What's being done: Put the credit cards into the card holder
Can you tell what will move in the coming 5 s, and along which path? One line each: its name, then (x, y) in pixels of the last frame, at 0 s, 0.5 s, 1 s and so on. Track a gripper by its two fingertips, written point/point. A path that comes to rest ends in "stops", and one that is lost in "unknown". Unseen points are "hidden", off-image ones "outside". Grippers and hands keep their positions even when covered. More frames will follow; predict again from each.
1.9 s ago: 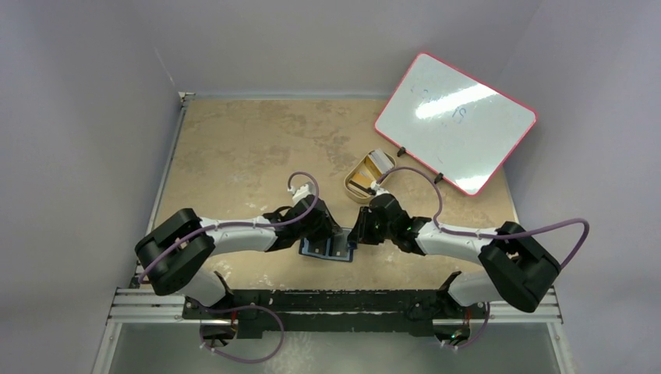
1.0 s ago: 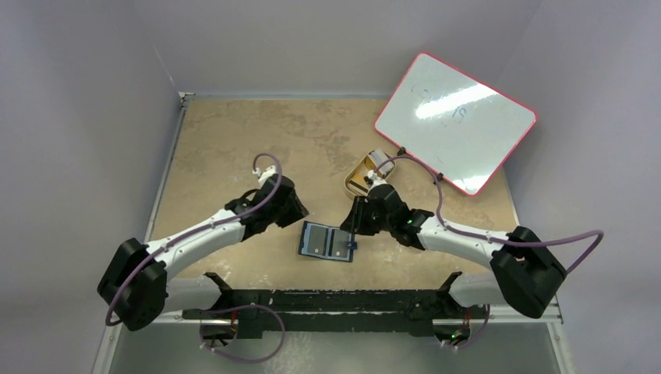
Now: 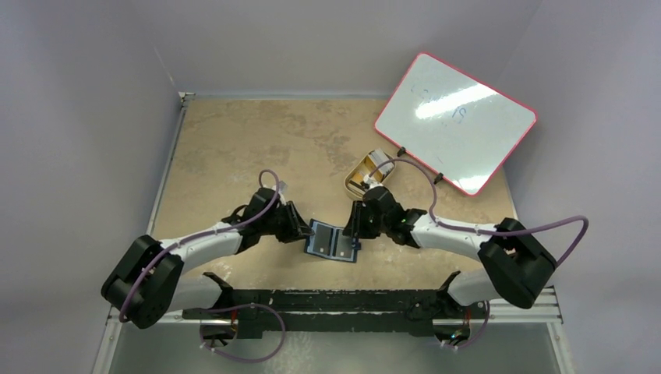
blue card holder: (332, 242) (329, 238) (326, 234) (324, 231) (324, 231) stops
robot's left gripper: (310, 234)/(313, 232) (318, 229)/(318, 229) (313, 226)/(313, 226) (308, 222)/(308, 222) (307, 221)/(307, 221) (307, 222)/(307, 222) (307, 222)/(307, 222) (304, 227)/(304, 227) (299, 231)/(302, 229) stops
robot's right gripper: (344, 233)/(351, 233) (347, 235)/(354, 235) (337, 226)/(346, 226) (319, 214)/(331, 213) (309, 215)/(323, 215) (311, 218)/(324, 219) (319, 218)/(333, 218) (338, 221)/(353, 219) (366, 181)/(384, 178) (373, 167)/(390, 161) (377, 168)/(390, 162)

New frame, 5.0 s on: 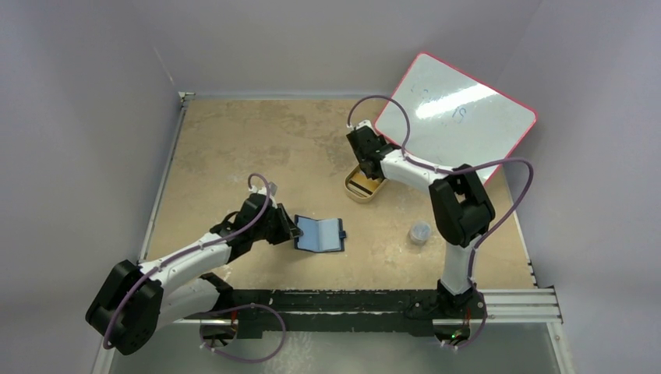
orange credit card: hidden hidden hidden hidden hidden hidden (320, 196) (319, 215) (318, 224) (317, 230) (318, 230)
robot's right gripper: (377, 167)/(390, 161) (379, 164)/(386, 161) (381, 164)/(385, 161) (381, 161)/(385, 159) (381, 160)/(381, 160) (367, 165)/(367, 165) (328, 191)/(328, 191) (322, 218)/(322, 218) (322, 231)/(322, 231) stops

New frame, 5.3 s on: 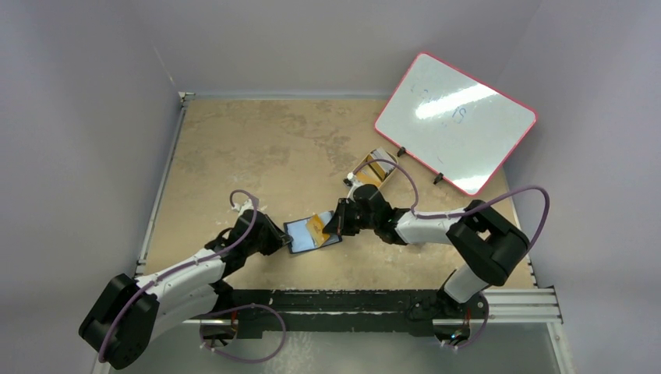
robot's right gripper: (324, 230)/(324, 230) (325, 230)/(325, 230) (322, 228)/(322, 228) (322, 230)/(322, 230) (320, 234)/(325, 234) (319, 227)/(328, 227) (315, 231)/(321, 230) stops

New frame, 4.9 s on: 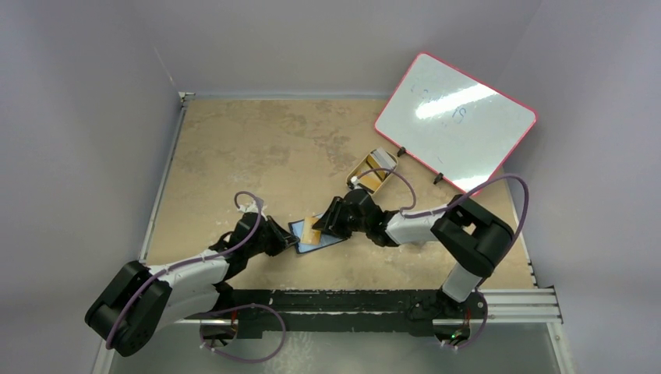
robot's right gripper: (314, 227)/(321, 231) (315, 230)/(318, 231) (321, 232)/(321, 232) (324, 231)/(324, 231) (322, 232)/(322, 232) (319, 232)/(319, 232) (316, 229)/(323, 228) (312, 230)/(318, 229) (312, 233)/(319, 234) (320, 226)/(326, 220) (331, 230)/(333, 218)

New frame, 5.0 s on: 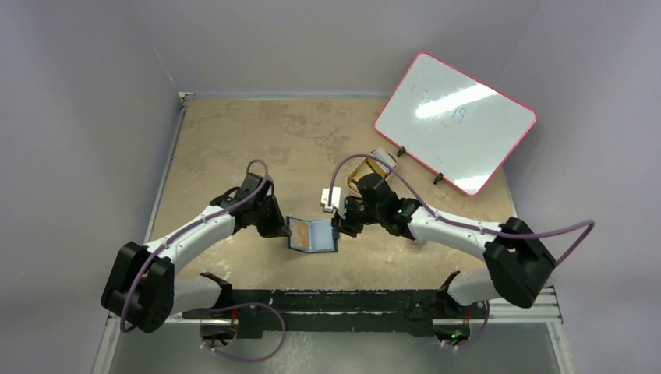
blue card holder: (312, 235) (310, 235) (307, 234) (305, 231) (296, 226) (300, 226) (300, 226) (301, 228) (301, 228) (304, 229) (309, 232)
orange credit card: (301, 235) (299, 235) (296, 234) (292, 230) (284, 225) hidden hidden hidden hidden hidden hidden
robot's left gripper: (291, 233)/(291, 233) (288, 233)/(288, 233) (287, 231)/(287, 231) (284, 229)/(284, 229) (273, 222)/(273, 222) (296, 222)/(298, 220) (296, 223)/(298, 222) (293, 227)/(295, 226) (292, 227)/(296, 224) (288, 227)/(293, 224) (300, 232)/(303, 231)
robot's right gripper: (332, 230)/(333, 218) (336, 235)/(337, 223) (330, 240)/(329, 227) (327, 235)/(326, 229) (319, 227)/(319, 227) (314, 229)/(314, 228) (314, 230)/(314, 230) (314, 232)/(314, 230) (315, 235)/(317, 224) (317, 226)/(325, 222) (320, 230)/(325, 230)

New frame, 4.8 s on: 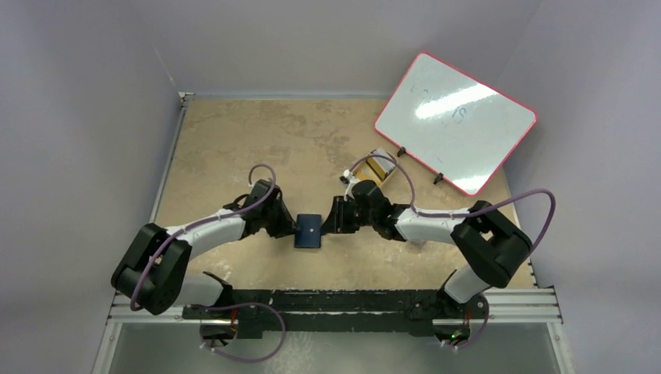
robot's left gripper: (296, 231)/(299, 229) (300, 233)/(303, 231) (301, 233)/(303, 231) (302, 229)/(304, 227) (307, 226)/(309, 224) stops
robot's right gripper: (321, 230)/(325, 230) (321, 229)/(325, 229) (320, 232)/(323, 232) (330, 218)/(334, 219) (328, 221)/(332, 222) (323, 226)/(327, 227) (323, 230)/(326, 230) (322, 224)/(328, 225) stops

